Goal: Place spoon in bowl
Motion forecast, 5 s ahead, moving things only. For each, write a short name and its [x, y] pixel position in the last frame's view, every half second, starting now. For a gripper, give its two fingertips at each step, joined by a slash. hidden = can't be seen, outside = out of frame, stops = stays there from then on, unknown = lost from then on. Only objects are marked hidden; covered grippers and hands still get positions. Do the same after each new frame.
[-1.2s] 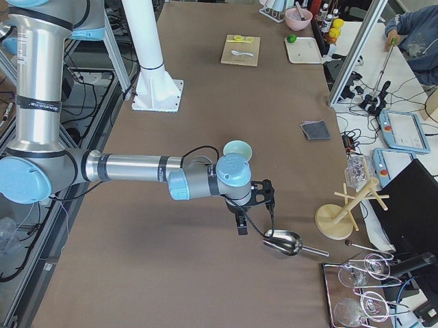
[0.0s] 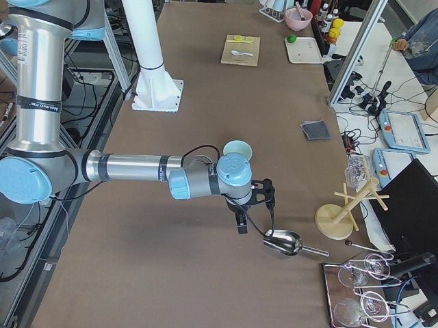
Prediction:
pale green bowl: [237, 153] [237, 153] [237, 153] [237, 153] [237, 153] [237, 153] [237, 153] [238, 136] [238, 119] [239, 103] [237, 98]
left gripper: [243, 233]/[242, 227] [244, 231]/[243, 225] [244, 222]/[244, 216] [244, 201]/[244, 195] [244, 180]/[244, 174] [243, 167]/[243, 161] [241, 168]/[241, 163] [239, 150]/[239, 146] [238, 132]/[238, 128] [236, 114]/[237, 111] [234, 108]/[235, 105]
right gripper: outside outside outside outside outside [250, 37]/[251, 34] [251, 41]/[252, 38] [249, 46]/[250, 44] [247, 52]/[247, 49] [245, 57]/[245, 54] [245, 63]/[245, 61]

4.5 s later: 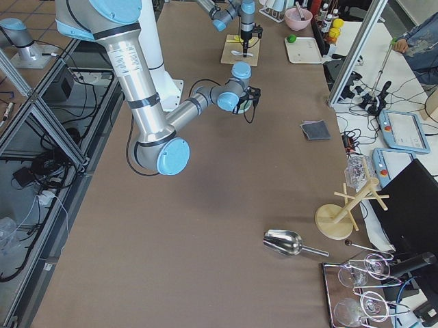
pale green bowl: [239, 103] [237, 99] [236, 94] stops
white spoon: [242, 53] [242, 60] [242, 68] [236, 78] [230, 89] stops
left gripper: [236, 114]/[237, 111] [234, 108]/[235, 106] [232, 105]/[234, 102] [237, 119]/[238, 116] [241, 134]/[243, 130] [247, 155]/[248, 150] [252, 180]/[252, 175] [252, 213]/[252, 208] [246, 230]/[246, 224] [244, 237]/[243, 231] [245, 237]/[244, 231]
right gripper: [245, 57]/[245, 54] [245, 63]/[245, 61] [244, 70]/[244, 67] [243, 75]/[243, 73] [241, 81]/[241, 78] [244, 64]/[245, 61] [247, 44]/[249, 40] [246, 23]/[252, 18] outside outside outside

